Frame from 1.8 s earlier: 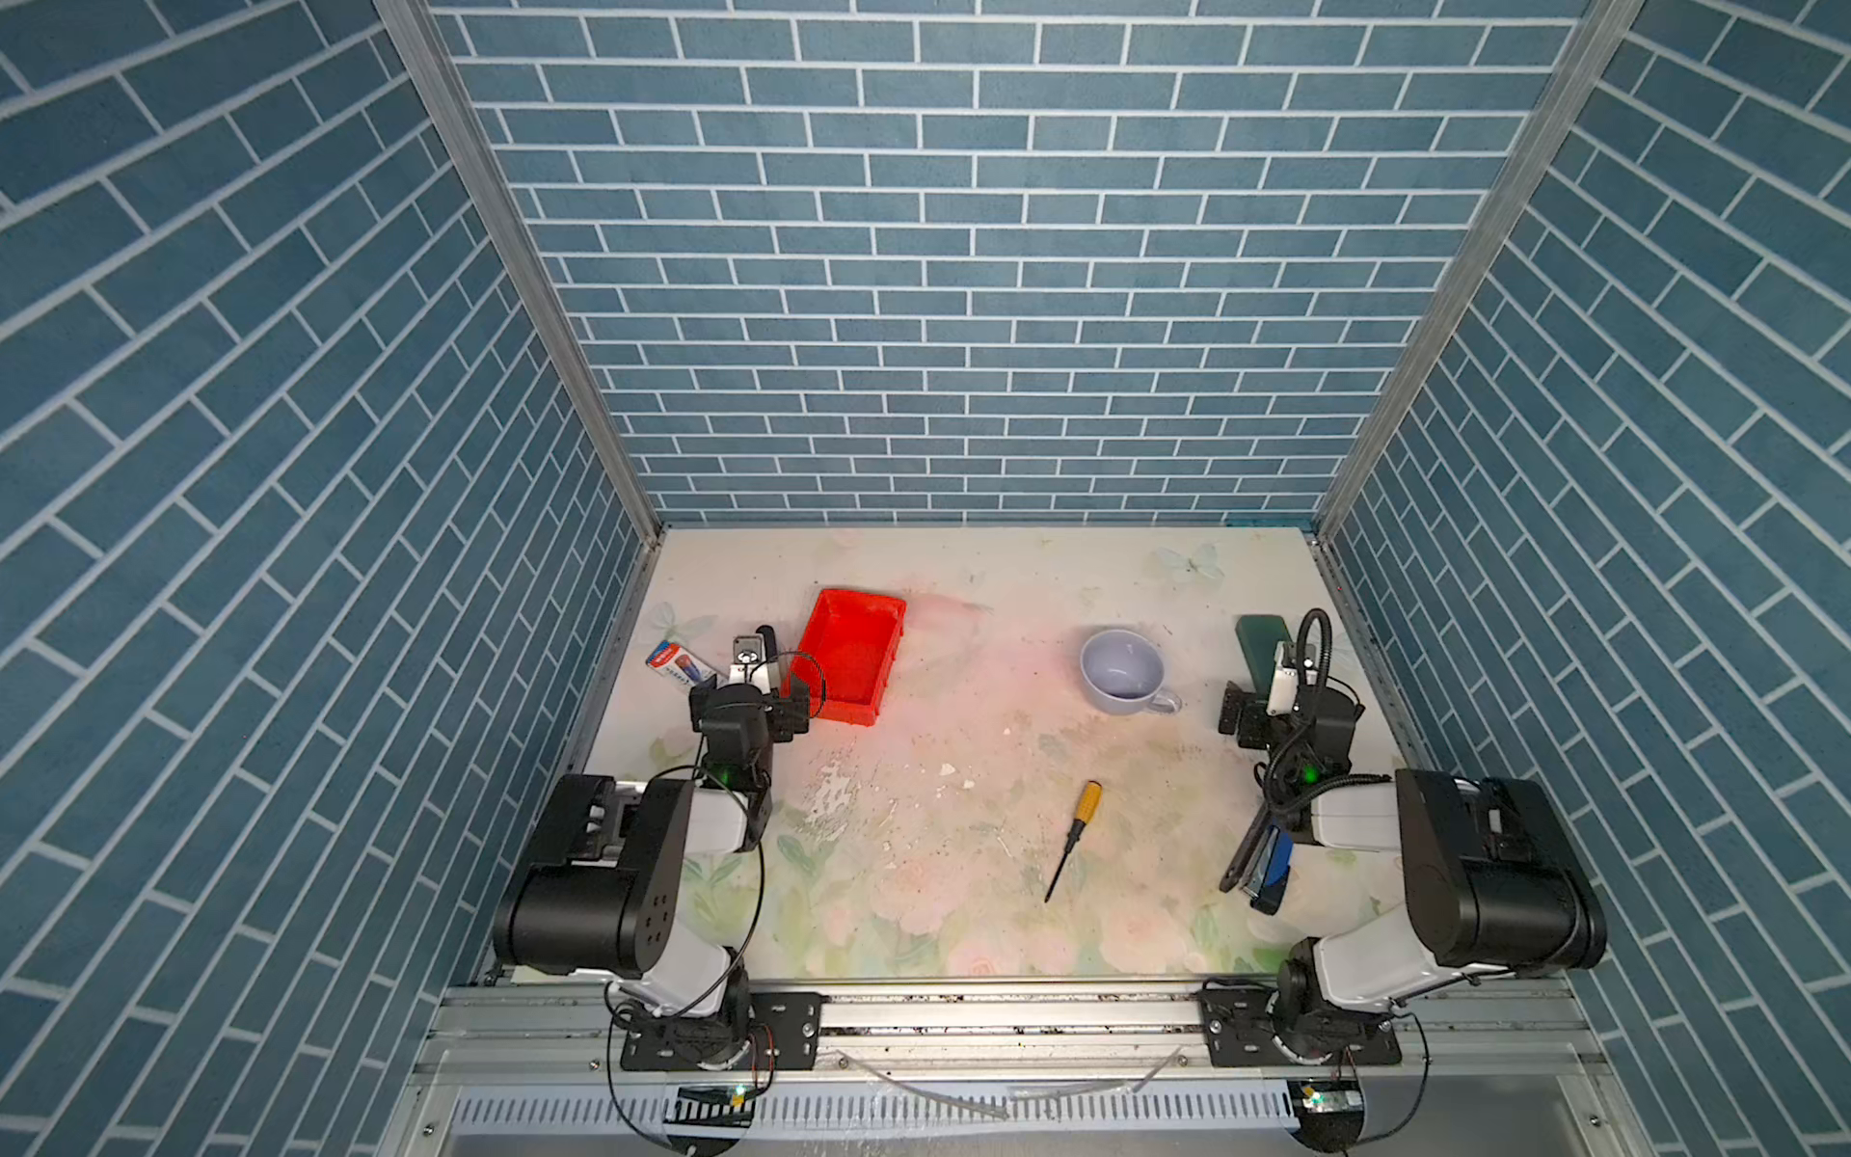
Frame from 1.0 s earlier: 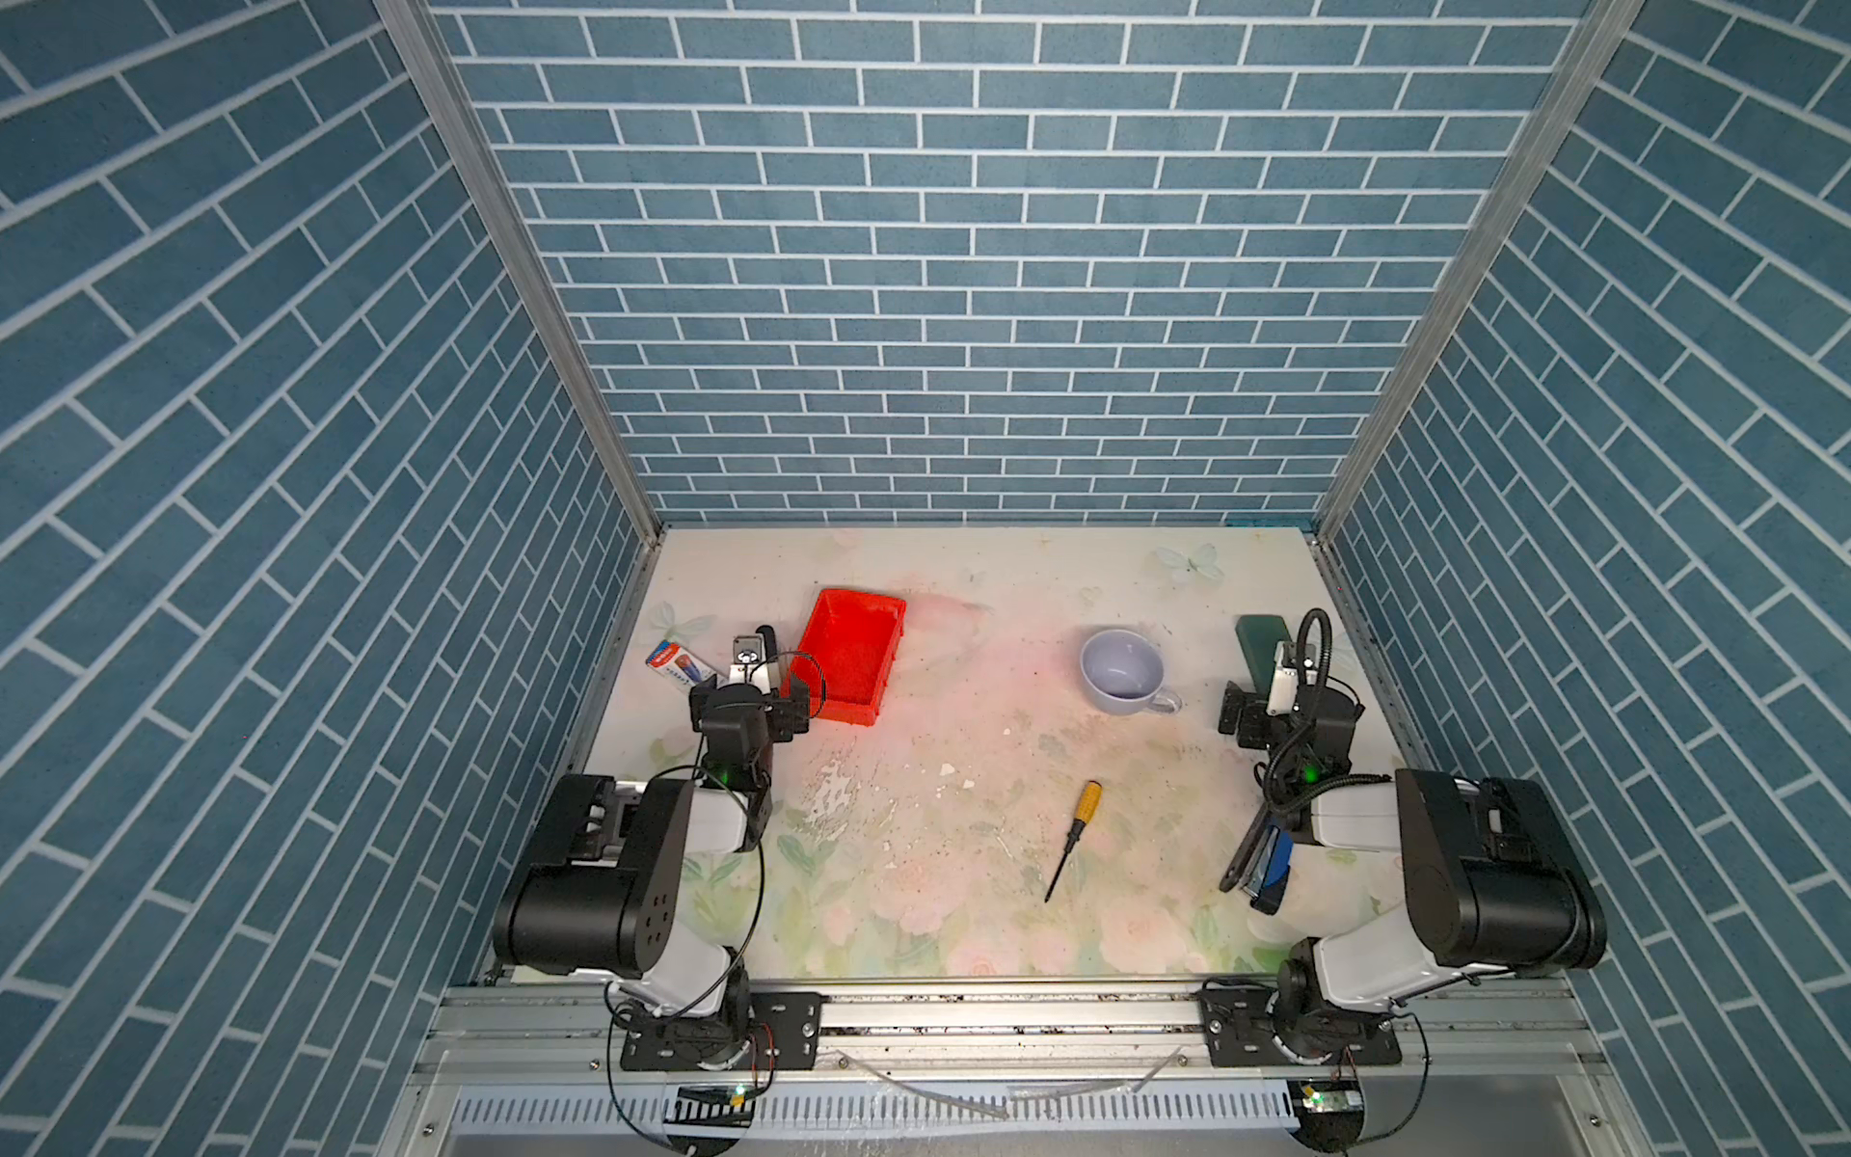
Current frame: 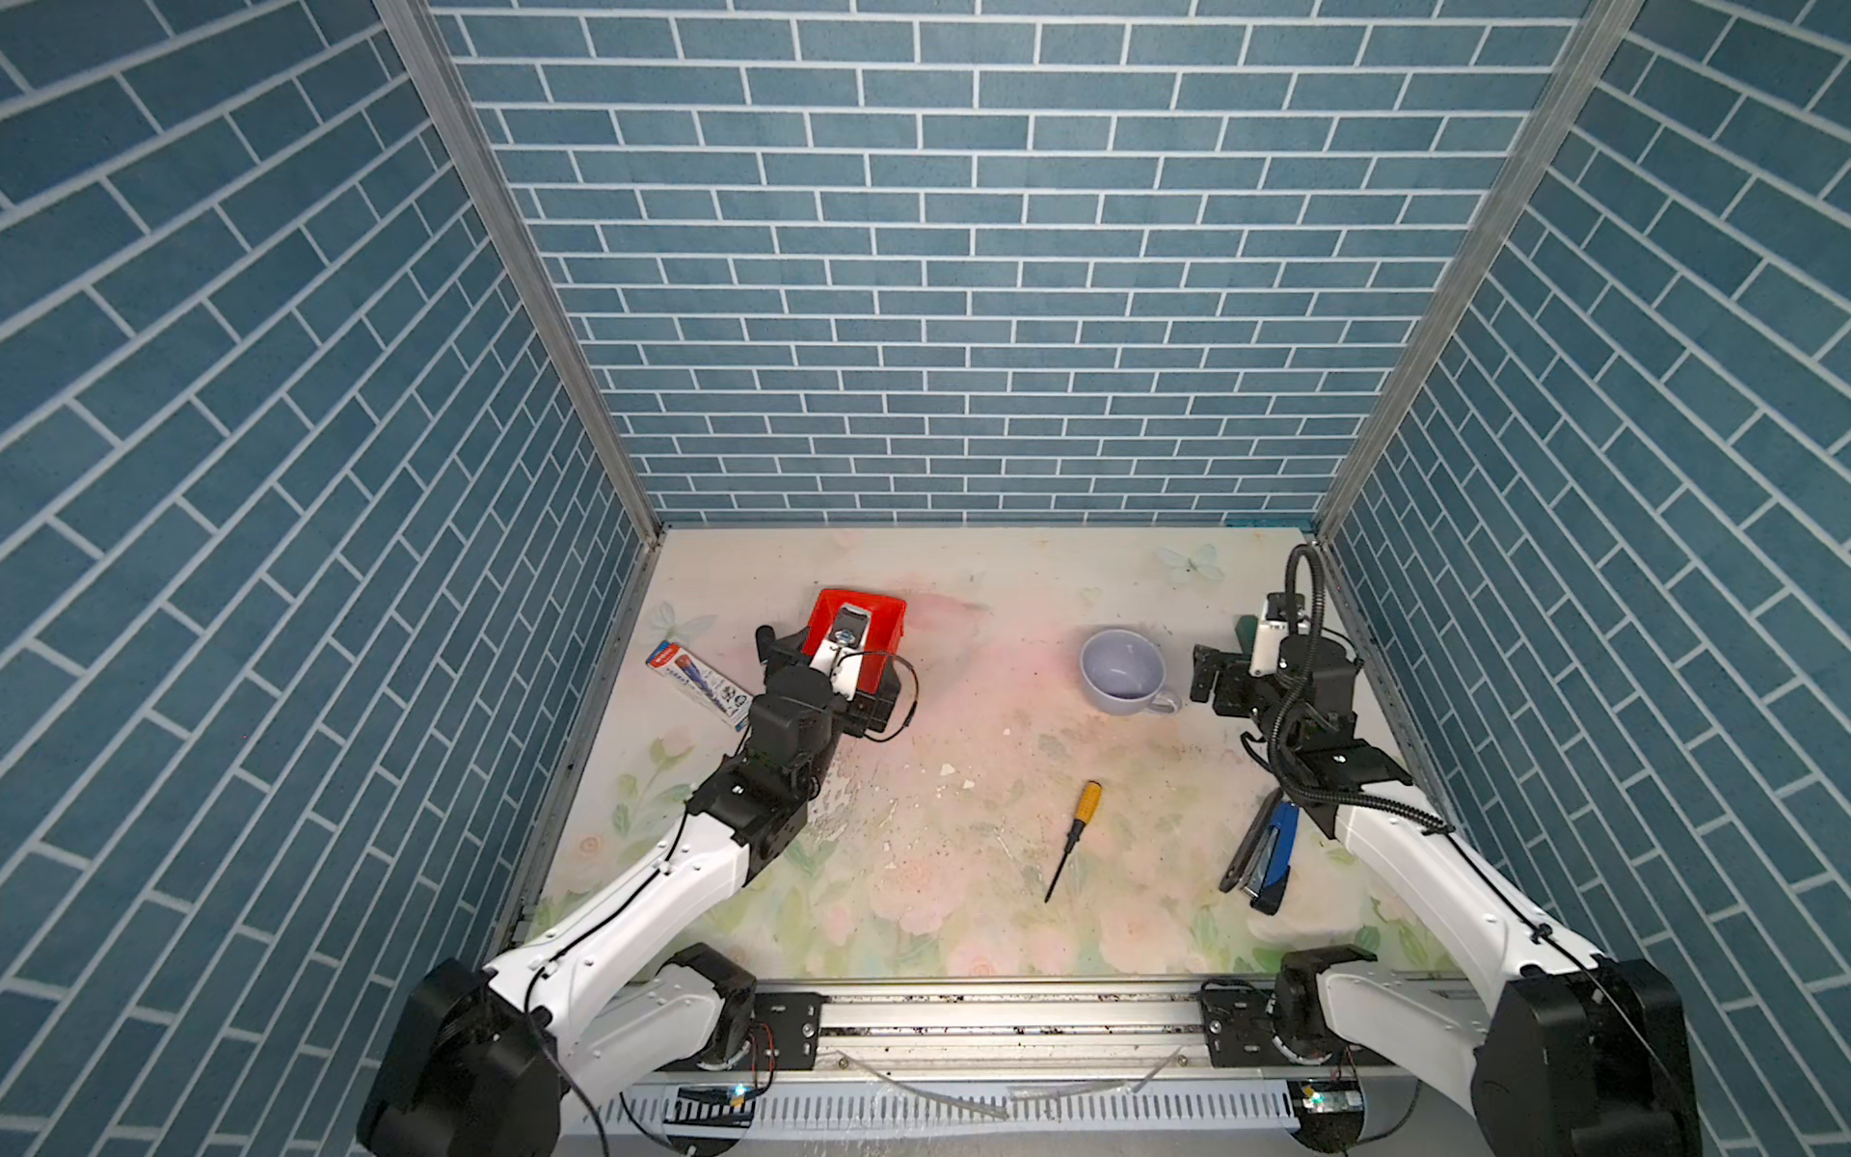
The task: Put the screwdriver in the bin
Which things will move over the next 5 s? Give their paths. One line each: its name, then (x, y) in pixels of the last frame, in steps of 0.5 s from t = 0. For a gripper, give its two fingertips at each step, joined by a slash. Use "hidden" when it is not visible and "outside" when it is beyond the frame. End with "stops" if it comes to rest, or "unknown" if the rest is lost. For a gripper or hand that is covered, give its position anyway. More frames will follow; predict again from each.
yellow-handled screwdriver: (1076, 830) (1076, 830) (1076, 830) (1077, 832) (1074, 819) (1060, 769) (1033, 727) (1006, 709) (995, 716) (990, 717) (951, 695)
left gripper: (766, 631)/(891, 674) (864, 701)/(950, 773) (926, 747)/(983, 837) (931, 753)/(975, 843) (929, 748)/(983, 833) (931, 729)/(1011, 794) (968, 712)/(1022, 747) (1001, 706)/(1025, 729) (996, 710)/(1010, 724) (993, 712)/(1004, 723) (948, 696)/(961, 705)
right gripper: (1197, 648)/(1304, 648) (1125, 726)/(1178, 704) (1081, 773)/(1107, 755) (1076, 781)/(1108, 787) (1070, 772)/(1093, 777) (1060, 722)/(1076, 721) (1033, 679)/(1041, 667) (1006, 662)/(1009, 645) (1000, 667)/(1005, 650) stops

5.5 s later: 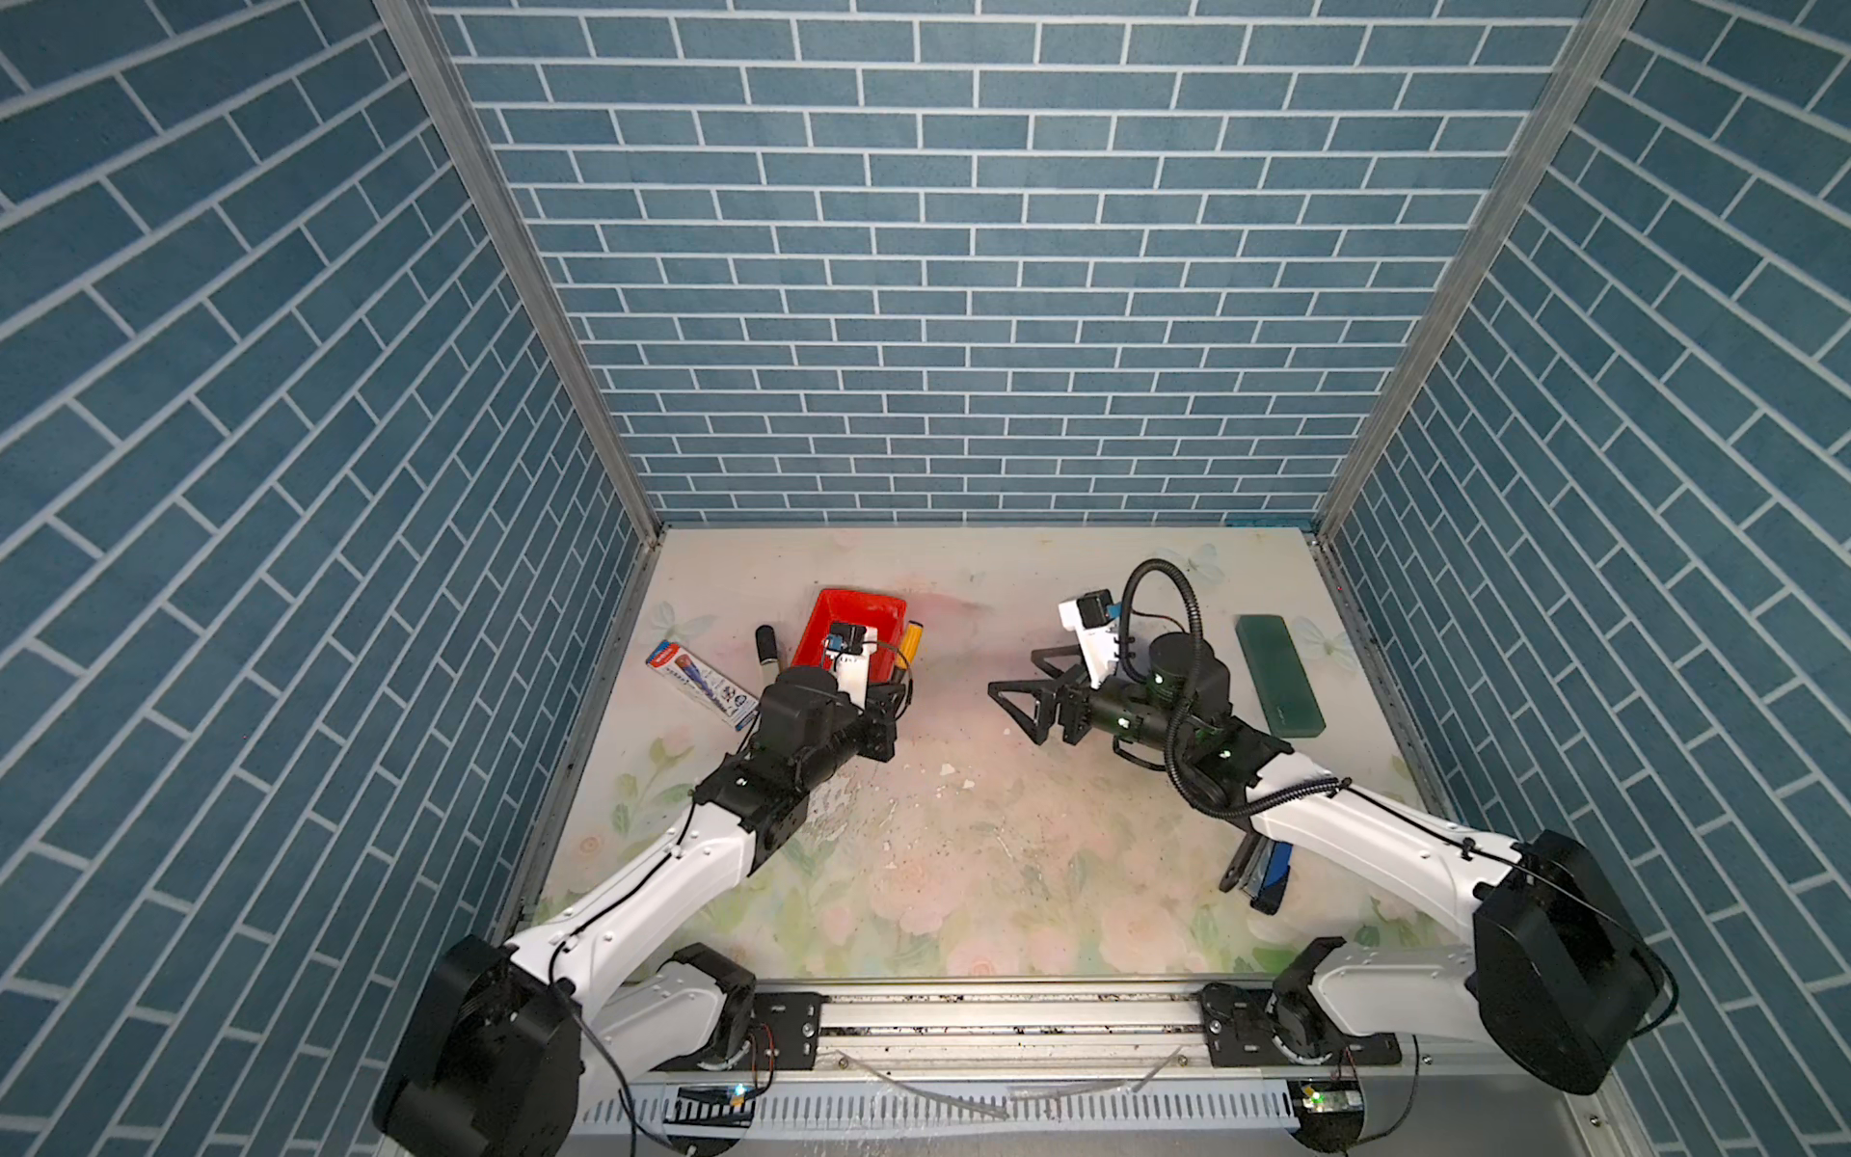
yellow-handled screwdriver: (902, 668) (881, 648) (859, 628) (852, 647) (837, 640) stops
left gripper: (894, 677)/(908, 683) (872, 659)/(886, 664) (850, 642)/(865, 645) (846, 654)/(862, 657) (827, 652)/(864, 655) (816, 633)/(862, 637) (792, 625)/(853, 630) (715, 679)/(821, 683) (704, 695)/(805, 695) stops
right gripper: (989, 688)/(1032, 654) (963, 697)/(1008, 658) (937, 706)/(983, 662) (939, 703)/(983, 660) (940, 701)/(983, 659) (957, 682)/(1011, 650) (1011, 660)/(1082, 641) (1179, 654)/(1275, 658) (1235, 685)/(1336, 691) stops

